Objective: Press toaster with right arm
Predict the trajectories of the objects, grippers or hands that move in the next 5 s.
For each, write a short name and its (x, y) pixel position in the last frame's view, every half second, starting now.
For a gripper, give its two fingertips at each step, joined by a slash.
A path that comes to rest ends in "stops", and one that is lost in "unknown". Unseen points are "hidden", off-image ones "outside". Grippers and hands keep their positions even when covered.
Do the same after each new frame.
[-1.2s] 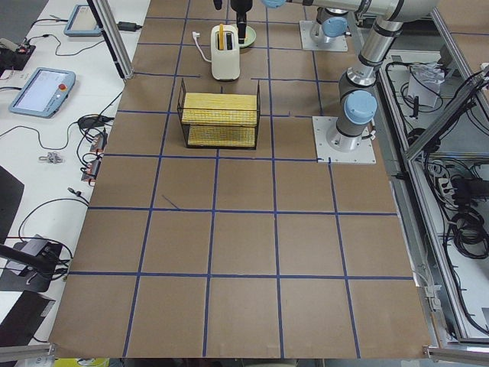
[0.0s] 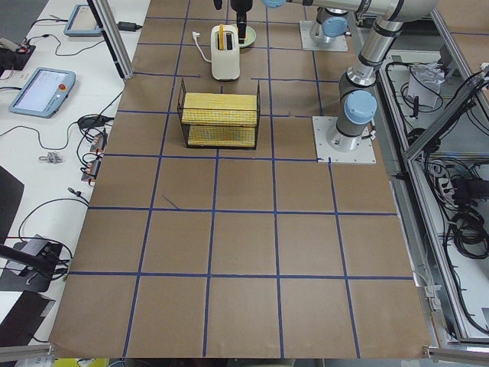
left gripper: outside outside outside outside (220, 20)/(222, 20) (220, 23)/(222, 23) (220, 25)/(222, 25) (220, 27)/(222, 27) (221, 31)/(222, 31) (222, 34)/(223, 34) (222, 37)/(223, 37)

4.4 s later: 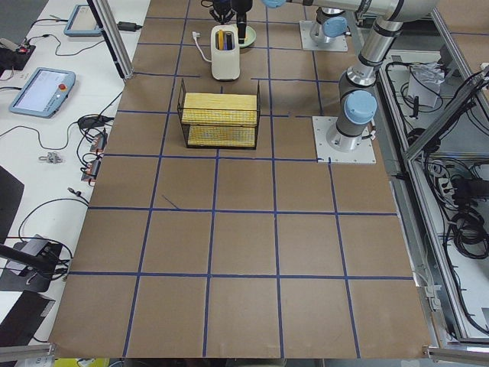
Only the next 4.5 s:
left gripper: (222, 34)/(223, 34) (222, 36)/(223, 36) (222, 38)/(223, 38) (222, 39)/(223, 39) (224, 27)/(226, 27) (226, 18)/(228, 18) outside outside outside outside

